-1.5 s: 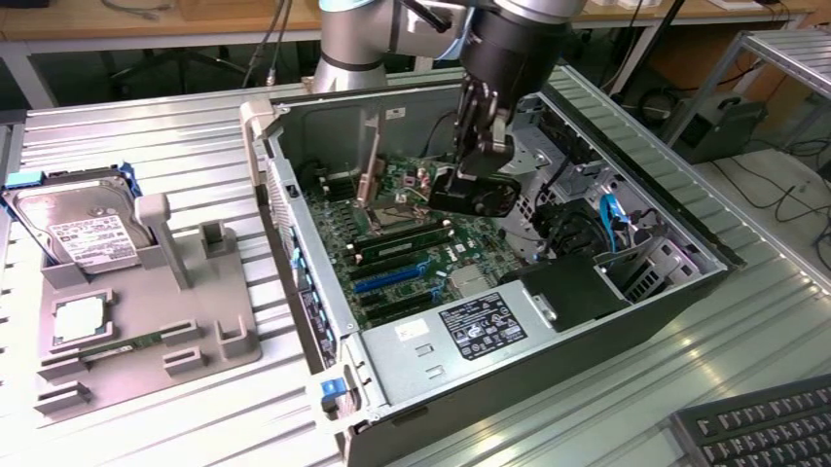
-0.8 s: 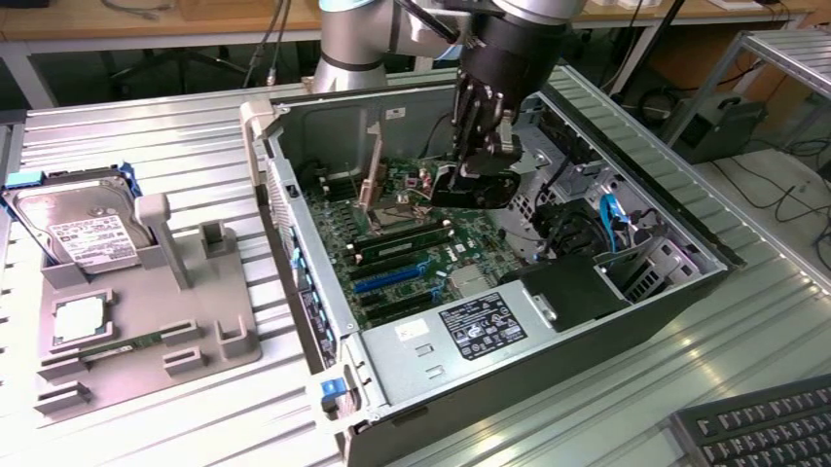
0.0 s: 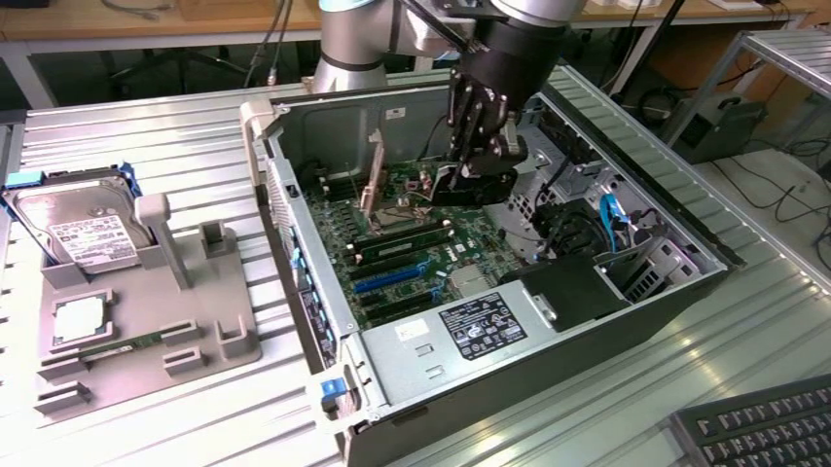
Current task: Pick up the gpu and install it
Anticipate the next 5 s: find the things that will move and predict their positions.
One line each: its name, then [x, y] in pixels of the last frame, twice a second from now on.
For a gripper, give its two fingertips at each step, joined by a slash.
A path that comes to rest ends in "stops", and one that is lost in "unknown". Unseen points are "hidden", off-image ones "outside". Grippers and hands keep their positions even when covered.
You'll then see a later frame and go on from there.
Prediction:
graphics card: [443, 185] [436, 193] [429, 201] [422, 209] [418, 215] [412, 222] [407, 229] [404, 233] [401, 237] [398, 241] [395, 245]
gripper: [456, 174]/[461, 186] [448, 182]/[454, 193] [435, 188]/[440, 199] [433, 197]/[439, 209] [431, 205]/[437, 217] [425, 211]/[431, 223] [418, 216]/[424, 228] [412, 222]/[418, 233] [410, 226]/[416, 238] [409, 229]/[415, 241] [404, 235]/[409, 246]

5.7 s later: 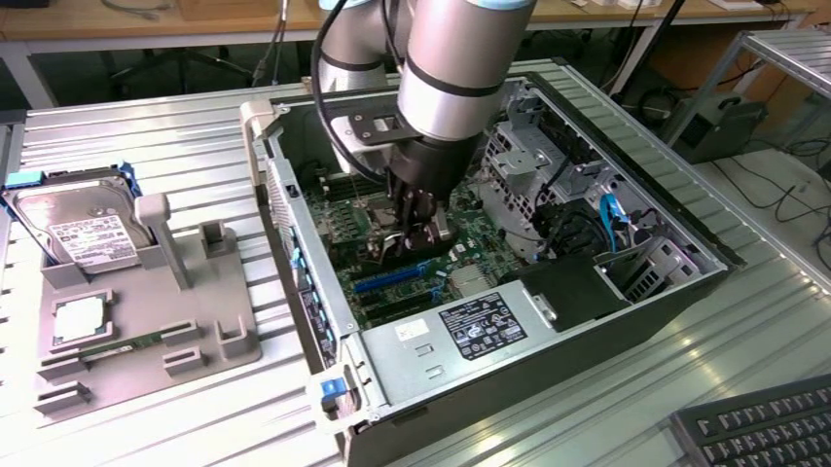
graphics card: [392, 250] [392, 251] [393, 252] [393, 252] [391, 254] [388, 259] [385, 261] stops

